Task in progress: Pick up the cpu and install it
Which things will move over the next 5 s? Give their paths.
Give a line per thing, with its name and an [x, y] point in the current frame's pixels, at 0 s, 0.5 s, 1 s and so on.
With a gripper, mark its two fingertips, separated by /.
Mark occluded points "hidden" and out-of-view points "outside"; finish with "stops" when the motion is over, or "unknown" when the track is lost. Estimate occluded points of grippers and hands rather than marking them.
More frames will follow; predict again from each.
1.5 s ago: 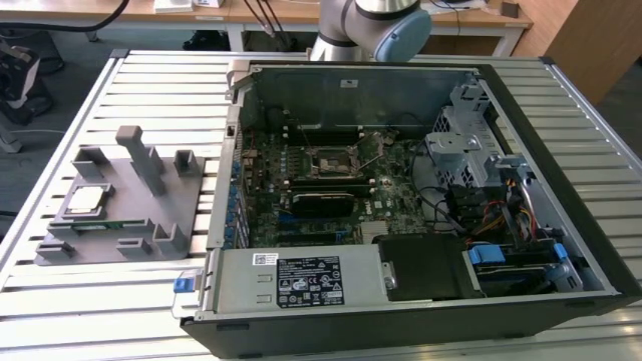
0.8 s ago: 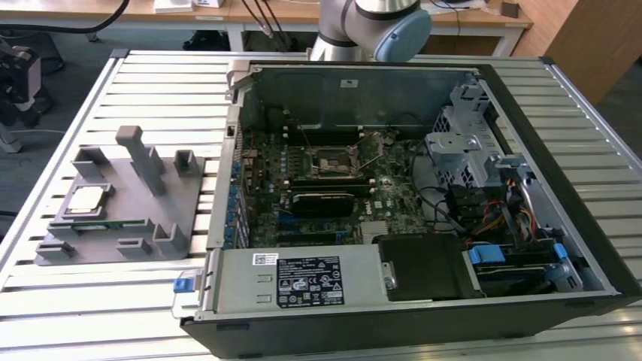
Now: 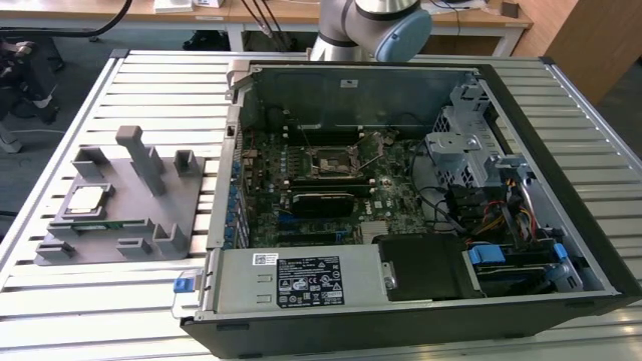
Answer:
gripper: [55, 127]/[16, 126] [61, 127]/[13, 125] [63, 129]/[15, 127] [64, 130]/[16, 128] [64, 131]/[17, 129] [65, 132]/[18, 130] [66, 133]/[19, 131] [67, 134]/[20, 132] [68, 136]/[22, 134] stops

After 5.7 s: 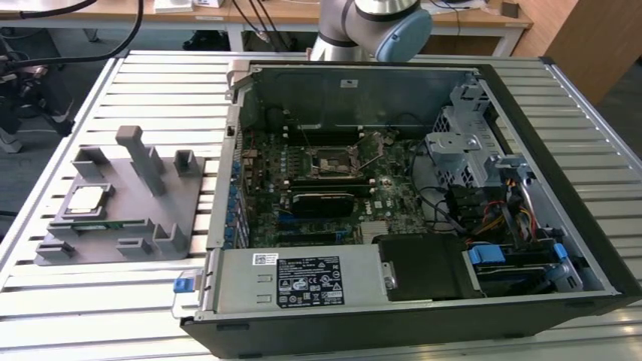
gripper: [71, 139]/[25, 138] [72, 141]/[27, 139] [75, 144]/[25, 142] [74, 149]/[24, 147] [76, 152]/[25, 151] [77, 153]/[26, 154] [78, 155]/[27, 155] stops

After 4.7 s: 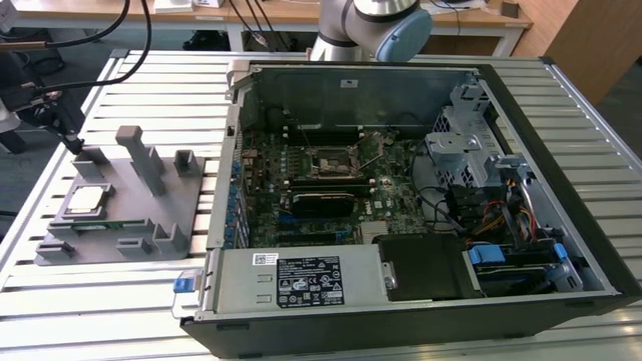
gripper: [80, 156]/[29, 157] [80, 157]/[30, 158] [81, 158]/[31, 159] [82, 159]/[31, 159] [82, 159]/[32, 160] [83, 160]/[33, 161] [84, 162]/[34, 162] [85, 163]/[35, 164] [87, 167]/[37, 168] [88, 171]/[39, 171] [90, 175]/[41, 176]

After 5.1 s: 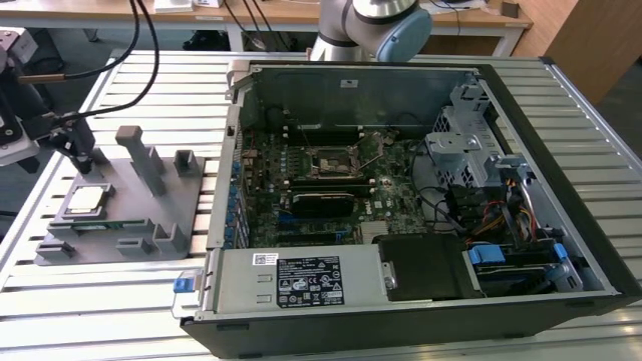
gripper: [90, 175]/[42, 176] [90, 180]/[48, 181] [93, 184]/[51, 185] [95, 188]/[53, 190] [96, 190]/[54, 192] [97, 192]/[56, 194] [98, 193]/[57, 195] [98, 194]/[57, 195] stops

